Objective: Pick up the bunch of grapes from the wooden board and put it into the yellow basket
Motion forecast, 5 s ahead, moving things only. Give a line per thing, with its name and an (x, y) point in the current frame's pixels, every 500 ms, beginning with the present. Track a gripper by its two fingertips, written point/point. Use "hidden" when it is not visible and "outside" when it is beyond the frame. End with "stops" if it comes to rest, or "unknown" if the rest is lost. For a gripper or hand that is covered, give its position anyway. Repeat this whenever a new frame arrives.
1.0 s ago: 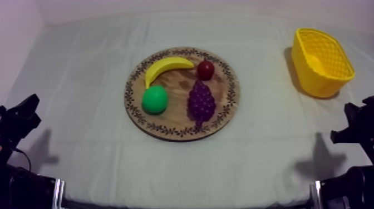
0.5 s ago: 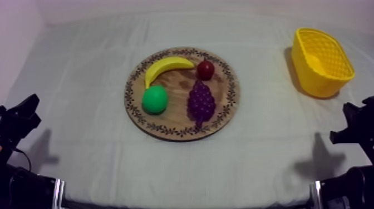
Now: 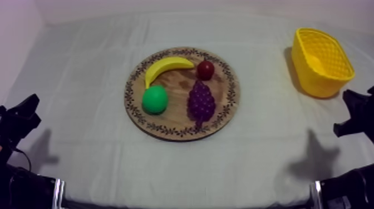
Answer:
purple bunch of grapes: (202, 103) (202, 103) (202, 103) (202, 103) (202, 103) (202, 103) (202, 103) (202, 103) (202, 103) (203, 102) (210, 84)
robot's right gripper: (349, 96)/(349, 96) (337, 47)/(337, 47) (296, 7)/(296, 7) outside (224, 13)/(224, 13) (203, 39)/(205, 38) (180, 46)/(226, 35) (185, 79)/(225, 66) (185, 99)/(221, 85) (190, 100)/(213, 91) (197, 79)/(221, 72)

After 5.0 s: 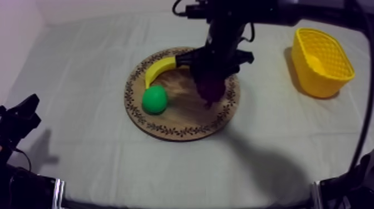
purple bunch of grapes: (210, 84) (252, 32) (317, 6) (320, 30) (322, 51) (319, 65) stops
robot's right gripper: (197, 79)/(221, 72) (239, 23)/(263, 21) outside (322, 22)/(340, 24) (312, 44)/(329, 44) (308, 43)/(334, 42) (329, 20)/(354, 21) (345, 22)/(365, 23) (343, 62)/(359, 61) (344, 97)/(350, 96) (345, 104)/(346, 104)

